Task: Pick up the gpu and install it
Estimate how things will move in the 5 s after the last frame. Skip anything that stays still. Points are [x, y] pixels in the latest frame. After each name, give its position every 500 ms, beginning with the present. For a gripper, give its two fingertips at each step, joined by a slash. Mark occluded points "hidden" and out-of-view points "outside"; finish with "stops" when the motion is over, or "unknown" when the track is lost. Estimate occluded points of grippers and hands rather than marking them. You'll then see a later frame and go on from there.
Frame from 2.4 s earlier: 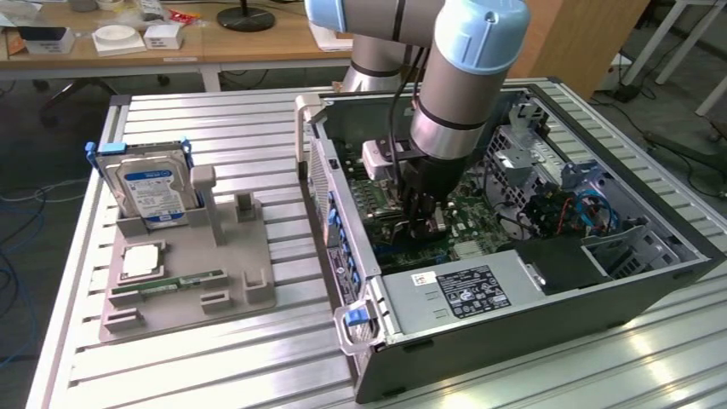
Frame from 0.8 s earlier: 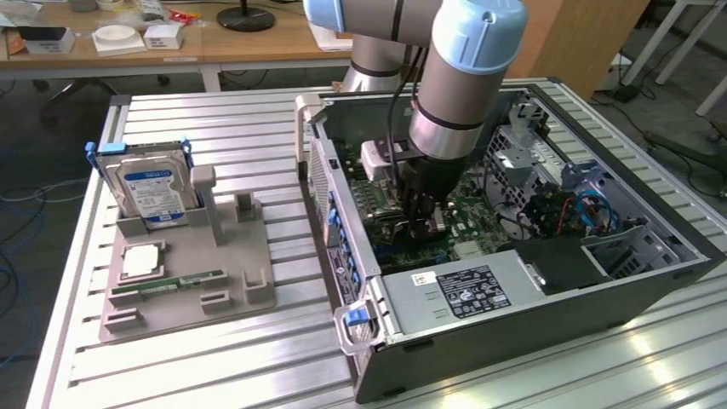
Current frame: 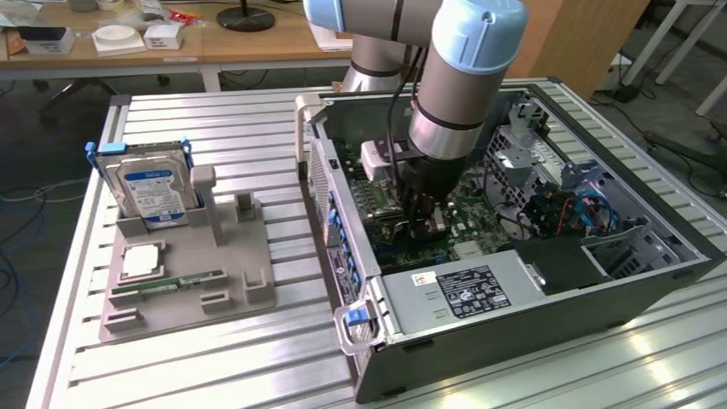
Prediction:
gripper: [405, 232]/[409, 241] [405, 234]/[408, 243] [404, 234]/[408, 243] [404, 234]/[408, 243] [403, 231]/[409, 245] [407, 220]/[414, 236] [410, 211]/[417, 227] [411, 213]/[416, 225] [413, 219]/[413, 219] stops

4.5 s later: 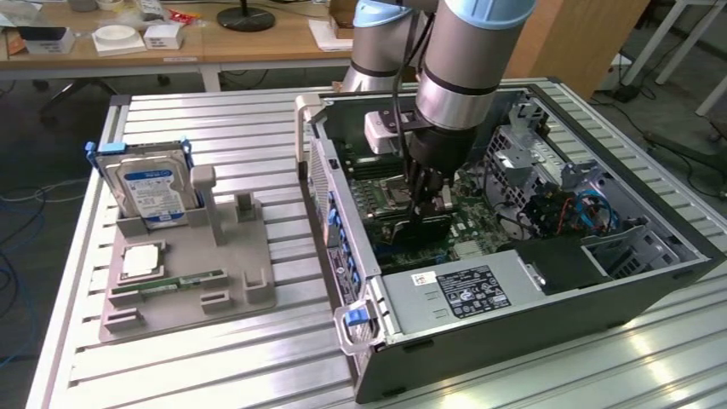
gripper: [413, 219]/[413, 219] [413, 219]/[413, 219] [413, 219]/[413, 219] [410, 220]/[410, 220] [406, 221]/[406, 221] [402, 221]/[402, 221] [402, 219]/[402, 219] [402, 216]/[402, 216] [399, 216]/[399, 216] [397, 216]/[397, 216] [392, 215]/[392, 215]

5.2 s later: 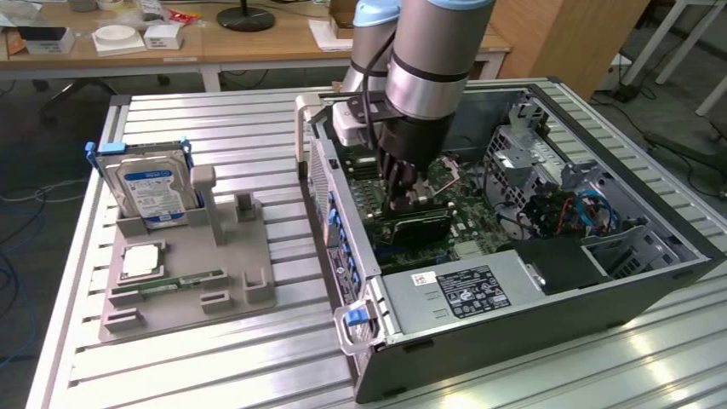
gripper: [390, 215]/[390, 215] [384, 215]/[384, 215] [379, 213]/[379, 213] [373, 209]/[373, 209] [368, 210]/[368, 210] [366, 212]/[366, 212] [366, 214]/[366, 214] stops

